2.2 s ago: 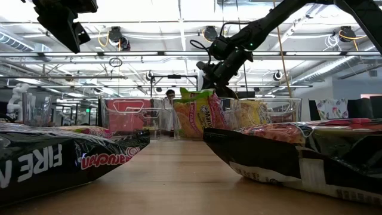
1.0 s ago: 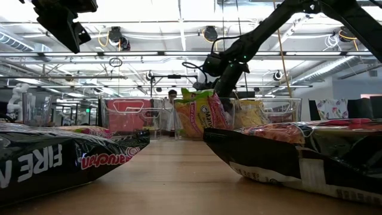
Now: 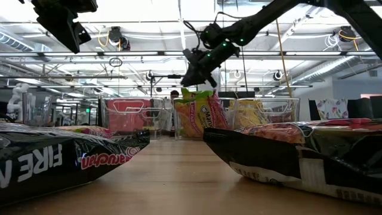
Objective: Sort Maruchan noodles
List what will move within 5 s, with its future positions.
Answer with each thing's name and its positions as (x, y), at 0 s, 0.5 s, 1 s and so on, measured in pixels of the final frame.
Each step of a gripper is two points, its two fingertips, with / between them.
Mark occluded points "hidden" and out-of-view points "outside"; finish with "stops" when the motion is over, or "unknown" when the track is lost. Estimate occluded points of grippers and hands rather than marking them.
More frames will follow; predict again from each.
robot's right gripper: (181, 84)/(183, 86) (197, 104)/(199, 105) (192, 115)/(194, 117) (192, 125)/(194, 126) (196, 125)/(198, 126) (198, 125)/(198, 125) (190, 104)/(190, 105) (201, 112)/(202, 113) (203, 113)/(209, 116) (209, 116)/(215, 118) (218, 119)/(224, 121)

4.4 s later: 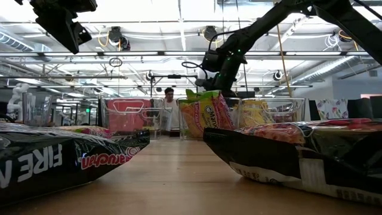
robot's left gripper: (76, 53)/(75, 52) (76, 53)/(75, 52) (76, 53)/(75, 52) (76, 53)/(75, 52) (76, 53)/(75, 52) (75, 54)/(74, 53) (73, 54)/(72, 53) (74, 54)/(73, 53) (88, 47)/(87, 46) (98, 41)/(98, 39) (90, 44)/(90, 42)
robot's right gripper: (208, 115)/(214, 118) (215, 118)/(221, 120) (216, 119)/(222, 121) (211, 118)/(217, 121) (189, 108)/(195, 113) (190, 117)/(196, 121) (187, 113)/(192, 117) (176, 46)/(178, 52) outside/(222, 4) (280, 14)/(278, 21) (274, 13)/(271, 23)

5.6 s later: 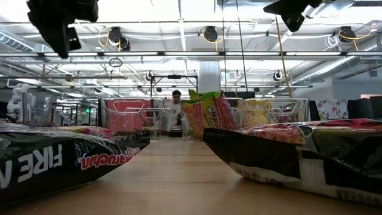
black Maruchan Fire noodle packet: (57, 162) (57, 162) (57, 162) (57, 162) (57, 162) (57, 162) (57, 162) (57, 161) (53, 161) (49, 160) (45, 157)
robot's left gripper: (64, 57)/(63, 56) (36, 83)/(34, 82) (7, 45)/(3, 42) (33, 96)/(30, 94) (51, 103)/(46, 94) (45, 119)/(35, 102) (36, 139)/(23, 120) (64, 135)/(52, 119) (45, 155)/(30, 140) outside outside

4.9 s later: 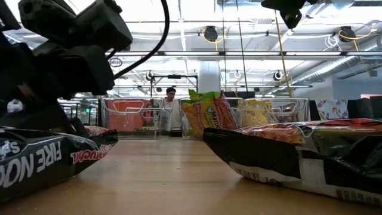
black Maruchan Fire noodle packet: (45, 159) (44, 149) (65, 148) (85, 147) (113, 126) (142, 101) (164, 77) (162, 62) (161, 53) (150, 64) (150, 91)
robot's left gripper: outside outside outside (68, 143)/(68, 143) (110, 78)/(110, 78) (151, 36)/(151, 36) (160, 37)/(160, 37) (164, 30)/(164, 30) (162, 28)/(162, 28) (150, 41)/(150, 41) (154, 73)/(154, 73)

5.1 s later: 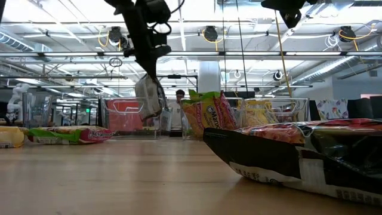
black Maruchan Fire noodle packet: (150, 97) (146, 105) (142, 108) (145, 118) (148, 117) (148, 117) (148, 117) (148, 118) (147, 119) stops
robot's left gripper: (154, 77)/(154, 77) (151, 85)/(151, 85) (145, 89)/(145, 89) (154, 105)/(154, 105) (159, 103)/(160, 103) (159, 102)/(160, 103) (162, 101)/(163, 101) (165, 98)/(166, 98) (173, 90)/(174, 91) (176, 52)/(177, 52) (149, 31)/(149, 29)

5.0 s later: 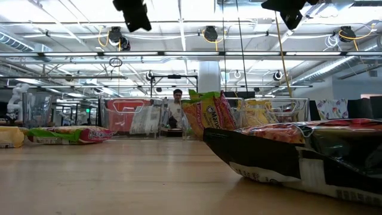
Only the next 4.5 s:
robot's left gripper: (149, 31)/(149, 29) (172, 20)/(171, 17) (143, 49)/(141, 46) (145, 38)/(142, 34) (147, 31)/(144, 26) (164, 25)/(162, 20) (168, 25)/(167, 23) (175, 49)/(170, 38) (157, 78)/(143, 69) (204, 72)/(192, 71)
robot's right gripper: outside/(262, 4) outside/(261, 3) outside/(262, 4) outside outside/(272, 5) outside/(272, 5) outside/(271, 2) stops

